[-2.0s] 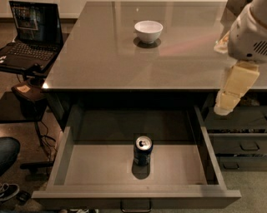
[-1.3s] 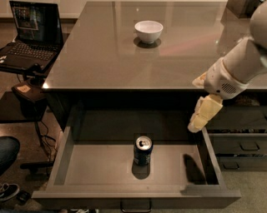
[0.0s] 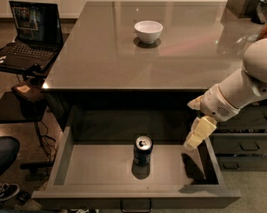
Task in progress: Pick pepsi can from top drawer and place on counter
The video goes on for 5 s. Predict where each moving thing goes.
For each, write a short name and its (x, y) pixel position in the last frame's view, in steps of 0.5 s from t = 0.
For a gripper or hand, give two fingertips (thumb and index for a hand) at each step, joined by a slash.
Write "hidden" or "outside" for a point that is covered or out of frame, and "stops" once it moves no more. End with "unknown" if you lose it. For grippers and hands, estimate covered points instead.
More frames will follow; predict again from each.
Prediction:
robot gripper: (187, 148)/(188, 104) (181, 153)/(181, 114) (177, 157)/(177, 119) (173, 165)/(177, 126) (165, 170)/(174, 132) (160, 171)/(172, 133) (157, 171)/(171, 134) (154, 172)/(168, 136) (144, 180)/(155, 143) (139, 177)/(151, 140) (132, 181)/(146, 144)

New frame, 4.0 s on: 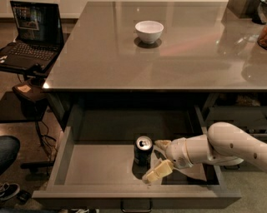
blue pepsi can: (143, 151) (143, 151) (141, 152) (140, 153) (142, 152) (144, 152) (146, 151) (161, 129) (167, 109) (163, 82) (158, 54)
robot gripper: (144, 180)/(155, 143) (139, 177)/(151, 140) (132, 181)/(146, 144) (130, 177)/(143, 146) (132, 172)/(144, 145) (137, 166)/(147, 144) (141, 160)/(149, 143) (152, 140)/(164, 121) (157, 121)/(171, 103) (154, 93)/(166, 76) (150, 65)/(161, 49)

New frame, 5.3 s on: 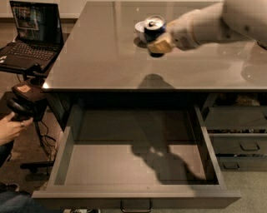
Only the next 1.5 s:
blue pepsi can: (155, 36) (130, 47) (124, 51) (123, 51)
robot gripper: (148, 47)/(158, 31) (125, 55)/(134, 40) (120, 59)/(128, 44) (119, 59)/(127, 44)
human hand: (14, 113)/(33, 119) (4, 128)/(25, 132) outside outside

